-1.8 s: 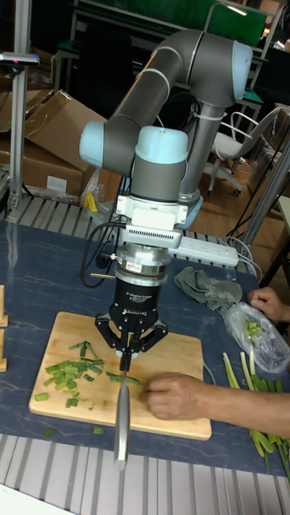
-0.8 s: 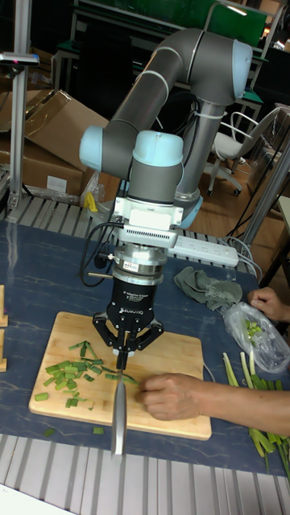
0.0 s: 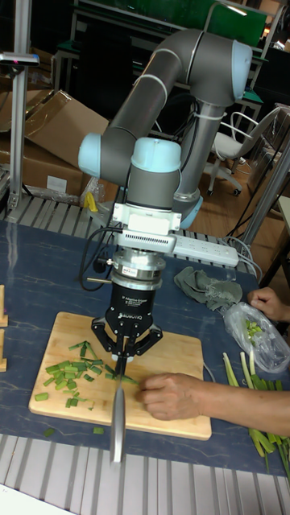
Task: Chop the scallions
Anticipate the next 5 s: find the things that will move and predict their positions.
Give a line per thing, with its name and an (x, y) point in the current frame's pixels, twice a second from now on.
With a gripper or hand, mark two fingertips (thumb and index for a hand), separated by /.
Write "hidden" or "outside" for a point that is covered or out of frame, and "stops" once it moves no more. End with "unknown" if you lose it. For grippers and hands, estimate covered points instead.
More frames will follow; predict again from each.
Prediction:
steel kitchen knife: (119, 407) (119, 415) (118, 423) (118, 426) (118, 428) (117, 429) (117, 426) (117, 424) (119, 413) (120, 402) (119, 391)
black two-finger gripper: (118, 374)/(122, 375) (118, 381)/(122, 382) (118, 388)/(122, 388) (118, 390)/(122, 391) (117, 392)/(121, 392) (117, 393)/(121, 393) (117, 390)/(121, 391) (117, 388)/(121, 388) (118, 377)/(122, 378) (119, 367)/(123, 368) (118, 357)/(122, 357)

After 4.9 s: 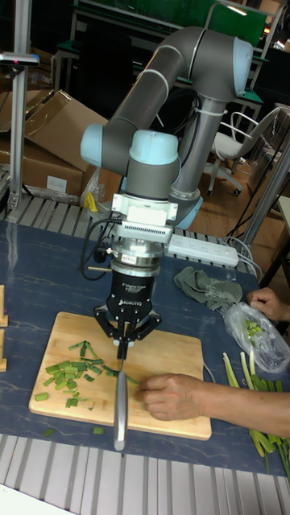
steel kitchen knife: (121, 393) (113, 384) (105, 374) (104, 373) (114, 382) (124, 392) (129, 402) (130, 411) (131, 420) stops
green scallion stalk: (131, 380) (133, 380) (135, 380) (136, 381) (138, 382) (140, 383) stops
black two-finger gripper: (120, 359)/(124, 359) (110, 350)/(114, 350) (100, 341)/(104, 341) (98, 338)/(103, 338) (110, 345)/(114, 345) (121, 352)/(126, 352) (127, 361)/(132, 361) (130, 371)/(134, 372) (132, 381)/(136, 382) stops
human hand on the left: (144, 390)/(140, 386) (143, 390)/(139, 385) (143, 390)/(139, 385) (144, 390)/(140, 386) (147, 391)/(143, 387) (151, 393)/(146, 389) stops

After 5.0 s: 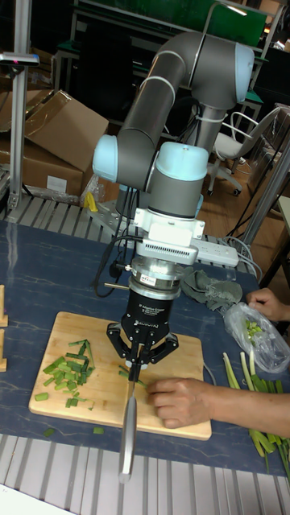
steel kitchen knife: (130, 418) (130, 417) (129, 416) (130, 413) (131, 409) (132, 405) (132, 405) (132, 409) (131, 417) (131, 426) (129, 432)
black two-finger gripper: (131, 381)/(135, 382) (130, 381)/(135, 382) (130, 381)/(134, 382) (130, 378)/(134, 379) (131, 375)/(135, 376) (131, 372)/(135, 373) (131, 372)/(135, 373) (131, 374)/(135, 375) (131, 381)/(135, 382) (130, 389)/(135, 389) (129, 394)/(134, 394)

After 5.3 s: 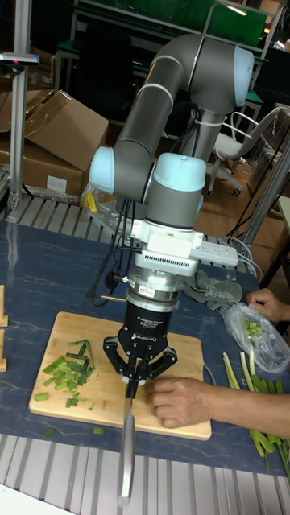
steel kitchen knife: (128, 436) (127, 422) (128, 410) (130, 400) (130, 392) (131, 381) (124, 377) (118, 378) (112, 391) (111, 398) (116, 403)
black two-finger gripper: (128, 397)/(132, 398) (127, 384)/(132, 385) (127, 374)/(132, 375) (128, 366)/(132, 366) (129, 358)/(133, 358) (129, 347)/(133, 348) (123, 341)/(128, 342) (118, 341)/(122, 341) (110, 353)/(114, 354) (110, 360)/(114, 361) (118, 364)/(123, 365)

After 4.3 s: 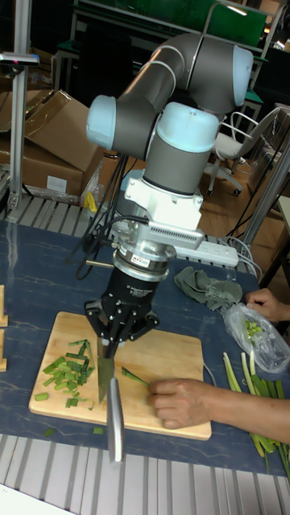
steel kitchen knife: (110, 396) (114, 401) (118, 406) (123, 408) (128, 402) (122, 396) (118, 391) (115, 390) (116, 393) (117, 398) (118, 400)
black two-finger gripper: (107, 358)/(111, 359) (115, 363)/(119, 363) (123, 367)/(128, 368) (131, 370)/(136, 371) (137, 365)/(142, 366) (134, 359)/(138, 360) (131, 356)/(135, 356) (128, 355)/(133, 356) (129, 359)/(133, 360) (130, 364)/(134, 366) (131, 367)/(135, 368)

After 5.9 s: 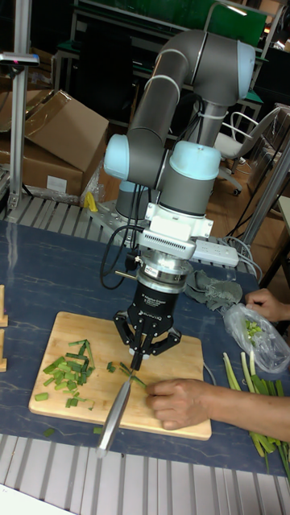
steel kitchen knife: (121, 401) (122, 398) (124, 395) (125, 391) (127, 386) (129, 380) (127, 381) (121, 384) (115, 388) (112, 405) (110, 419)
green scallion stalk: (139, 381) (139, 381) (140, 380) (141, 380) (142, 380) (142, 379) (144, 381) (145, 383) (146, 386) stops
black two-finger gripper: (133, 369)/(137, 370) (134, 367)/(138, 368) (135, 364)/(140, 365) (137, 361)/(141, 362) (139, 357)/(143, 358) (141, 353)/(145, 354) (138, 352)/(142, 353) (132, 351)/(136, 353) (126, 351)/(130, 353) (125, 368)/(130, 369) (125, 381)/(130, 382)

